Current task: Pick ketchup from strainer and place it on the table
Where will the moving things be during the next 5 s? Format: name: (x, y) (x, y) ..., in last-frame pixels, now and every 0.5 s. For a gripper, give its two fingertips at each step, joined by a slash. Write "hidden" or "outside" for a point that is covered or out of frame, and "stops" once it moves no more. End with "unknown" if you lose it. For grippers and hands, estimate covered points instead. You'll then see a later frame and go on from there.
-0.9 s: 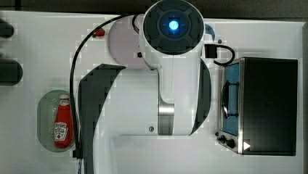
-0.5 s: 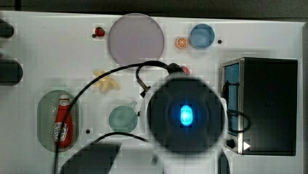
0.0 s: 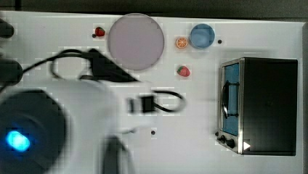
red ketchup bottle: hidden (64, 123) (64, 123) (64, 123) (64, 123) (57, 124) (49, 126) (35, 132) (47, 109) (74, 91) (124, 83)
gripper: (132, 112)/(101, 89) (67, 109)/(38, 101) (43, 122)/(15, 120) (60, 118)/(37, 119) (71, 123)/(50, 122) (70, 122)/(51, 121) (64, 122)/(49, 121) (38, 133)/(22, 130) (33, 116)/(14, 114) (85, 85)/(67, 79) (146, 78)/(128, 73)

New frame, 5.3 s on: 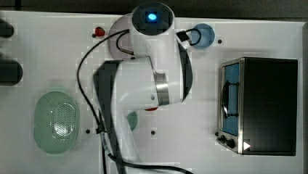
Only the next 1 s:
gripper: (163, 78)/(146, 74) (168, 94)/(152, 90) (167, 105)/(148, 101)

